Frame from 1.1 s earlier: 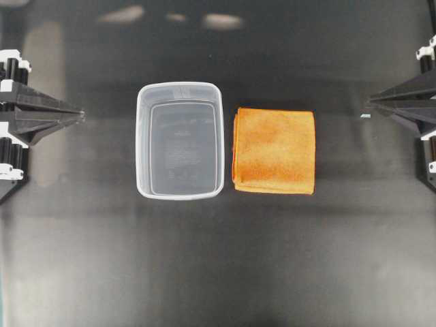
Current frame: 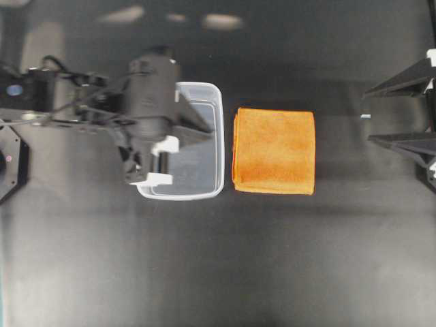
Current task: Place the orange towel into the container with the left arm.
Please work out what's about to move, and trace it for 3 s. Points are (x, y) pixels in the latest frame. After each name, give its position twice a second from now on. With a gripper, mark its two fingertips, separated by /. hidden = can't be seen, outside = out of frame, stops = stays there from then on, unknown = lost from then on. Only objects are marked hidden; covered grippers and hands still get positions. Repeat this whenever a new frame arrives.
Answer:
orange towel: (275, 151) (275, 151) (275, 151) (274, 152) (272, 157) (263, 137) (194, 124)
robot's left gripper: (211, 125)/(210, 139) (269, 112)/(265, 163) (283, 124)/(280, 168) (278, 135)/(274, 176) (275, 157)/(274, 166) (273, 136)/(272, 143) (190, 116)/(189, 124)
robot's right gripper: (374, 143)/(368, 90) (383, 141)/(376, 87) (392, 138)/(384, 83) (392, 138)/(384, 84) (393, 138)/(385, 84) (403, 135)/(395, 79) (404, 135)/(394, 80)

